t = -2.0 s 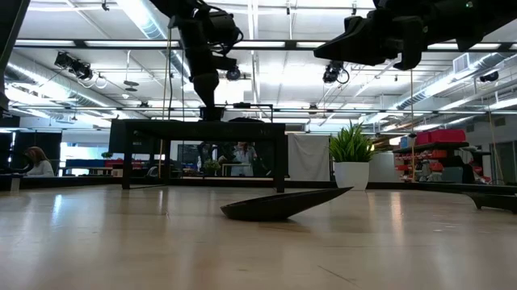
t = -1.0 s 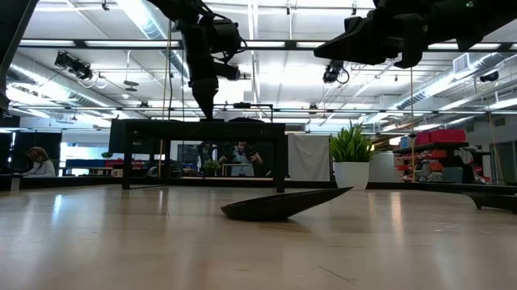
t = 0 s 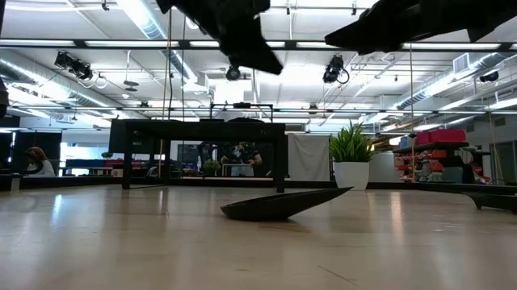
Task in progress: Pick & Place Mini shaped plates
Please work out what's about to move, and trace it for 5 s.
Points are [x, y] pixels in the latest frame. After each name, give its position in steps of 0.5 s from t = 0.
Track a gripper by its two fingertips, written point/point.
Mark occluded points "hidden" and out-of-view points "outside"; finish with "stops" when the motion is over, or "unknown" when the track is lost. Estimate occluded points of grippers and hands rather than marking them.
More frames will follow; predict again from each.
black square mini plate: [506, 202] [506, 202] [506, 202] [506, 202] [454, 146] [398, 86] [346, 36] [342, 37] [324, 48] [278, 60] [237, 67]
robot's left gripper: [277, 75]/[278, 71] [258, 80]/[261, 76] [270, 91]/[274, 86] [271, 89]/[275, 85] [275, 83]/[279, 78] [325, 3]/outside [334, 29]/[335, 14] [335, 9]/[335, 8] [327, 26]/[327, 26] [280, 40]/[280, 40] [229, 67]/[229, 67]
robot's right gripper: [324, 41]/[324, 42] [357, 80]/[351, 81] outside outside outside [404, 49]/[403, 49] [369, 25]/[368, 25] [370, 21]/[364, 22] [364, 10]/[347, 13] [403, 104]/[386, 110] [368, 59]/[359, 67]

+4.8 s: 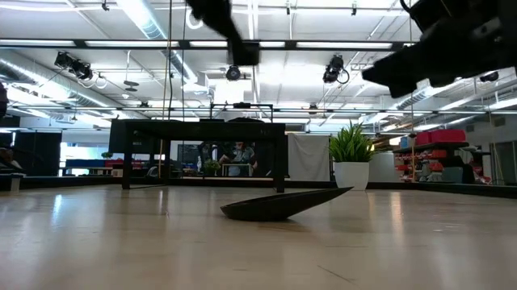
black square mini plate: [244, 54] [227, 87] [214, 111] [211, 117] [211, 118] [211, 118] [214, 120] stops
robot's left gripper: [248, 44]/[248, 44] [214, 90]/[214, 90] [215, 107]/[215, 108] [210, 112]/[210, 113] [222, 105]/[222, 106] [195, 110]/[195, 110] [203, 120]/[203, 120] [210, 96]/[210, 96] [264, 64]/[264, 64] [281, 110]/[281, 110] [286, 118]/[286, 118]
robot's right gripper: [378, 73]/[366, 80] [367, 52]/[359, 59] [366, 48]/[358, 55] [365, 45]/[358, 52] [365, 45]/[358, 52] [363, 47]/[356, 54] [361, 47]/[355, 54] [361, 38]/[355, 48] [439, 66]/[422, 74] outside outside

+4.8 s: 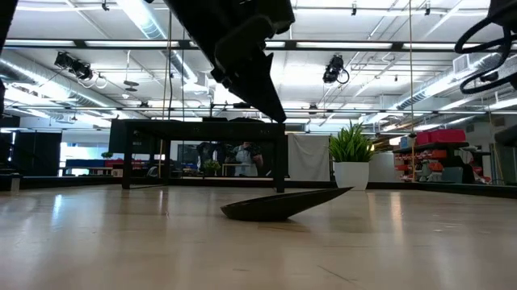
black teardrop mini plate: hidden hidden [499, 106] [441, 120] [383, 135] [383, 122] [317, 99] [210, 78] [184, 90] [183, 108] [183, 118]
robot's left gripper: [282, 121]/[282, 121] [286, 118]/[286, 118] [288, 117]/[289, 117] [358, 105]/[374, 93] [360, 126]/[369, 117] [361, 124]/[363, 122] [319, 108]/[319, 107] [191, 71]/[191, 71] [174, 87]/[176, 87] [172, 101]/[174, 101] [173, 113]/[177, 114]
robot's right gripper: outside outside outside [417, 141]/[416, 141] [392, 136]/[392, 136] [383, 128]/[380, 130] [363, 59]/[359, 65] [361, 74]/[359, 77] [352, 60]/[350, 64] [355, 51]/[353, 56] [353, 43]/[351, 49]

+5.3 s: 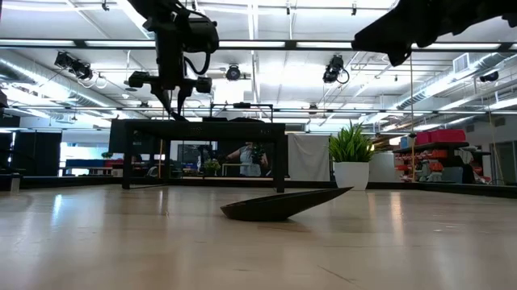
black teardrop mini plate: [281, 205] [281, 205] [281, 205] [281, 205] [281, 205] [281, 205] [281, 205] [286, 205] [291, 177] [243, 84] [193, 71]
robot's left gripper: [171, 113]/[179, 114] [177, 113]/[184, 113] [181, 114]/[181, 114] [185, 115]/[185, 115] [193, 92]/[193, 92] [254, 63]/[255, 62] [274, 159]/[276, 157] [276, 207]/[277, 208] [280, 191]/[281, 191] [227, 52]/[227, 52] [186, 57]/[186, 57]
robot's right gripper: [355, 41]/[352, 47] [357, 36]/[354, 43] [355, 28]/[352, 35] [355, 28]/[351, 35] [358, 39]/[355, 45] [356, 35]/[352, 41] [348, 15]/[345, 22] [344, 16]/[342, 24] [344, 17]/[342, 25] [344, 19]/[342, 26] [341, 27]/[339, 33]

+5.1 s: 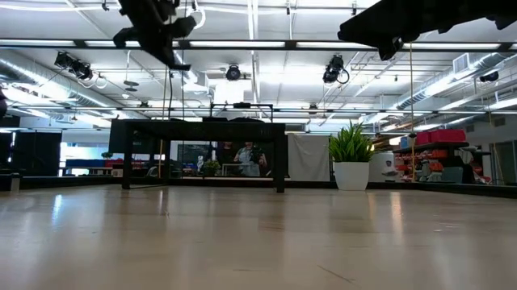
black teardrop mini plate: [180, 68] [179, 100] [181, 112] [181, 117] [180, 119] stops
robot's left gripper: [177, 65]/[177, 65] [172, 97]/[172, 97] [175, 112]/[175, 112] [175, 115]/[176, 115] [172, 117]/[176, 117] [175, 110]/[177, 111] [171, 114]/[172, 114] [167, 114]/[168, 114] [164, 129]/[165, 129] [164, 125]/[165, 125] [169, 67]/[169, 67]
robot's right gripper: [340, 29]/[338, 35] [338, 29]/[336, 35] [338, 29]/[336, 35] [338, 28]/[336, 35] [337, 27]/[336, 34] [337, 27]/[336, 34] [337, 24]/[335, 31] [337, 23]/[335, 31] [337, 23]/[335, 30] [337, 24]/[336, 31] [381, 12]/[374, 22]

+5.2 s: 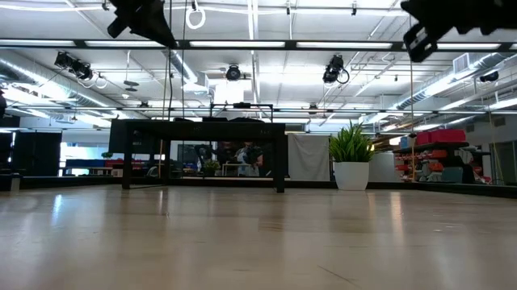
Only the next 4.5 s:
robot's left gripper: [176, 49]/[177, 49] [180, 49]/[180, 48] [177, 50]/[178, 50] [176, 84]/[176, 84] [169, 57]/[169, 57] [141, 75]/[140, 75] [130, 71]/[129, 70] [131, 68]/[129, 66] stops
robot's right gripper: outside/[401, 2] [399, 37]/[399, 38] [406, 63]/[406, 64] [406, 77]/[405, 78] stops

